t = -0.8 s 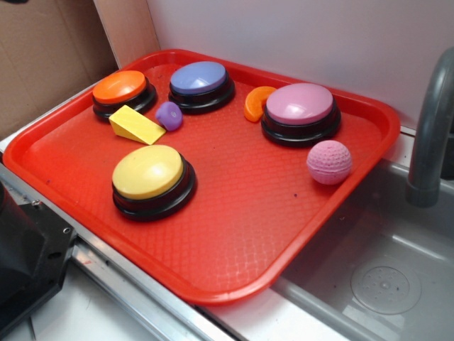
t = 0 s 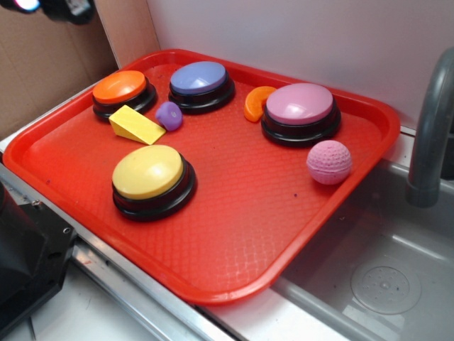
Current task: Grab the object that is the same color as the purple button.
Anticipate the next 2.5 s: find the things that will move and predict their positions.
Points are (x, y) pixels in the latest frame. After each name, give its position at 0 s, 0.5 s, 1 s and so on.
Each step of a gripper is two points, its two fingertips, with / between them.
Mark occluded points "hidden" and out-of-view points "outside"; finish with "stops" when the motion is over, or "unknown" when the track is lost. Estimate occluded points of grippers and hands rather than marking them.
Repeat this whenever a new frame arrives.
small purple toy: (169, 116) (169, 116) (169, 116) (169, 115) (167, 110) (165, 106)
robot's right gripper: (34, 13)/(76, 20) (111, 55)/(157, 63) (148, 92)/(194, 103) (146, 106)/(190, 115) (158, 115)/(190, 121) (156, 102)/(185, 108)

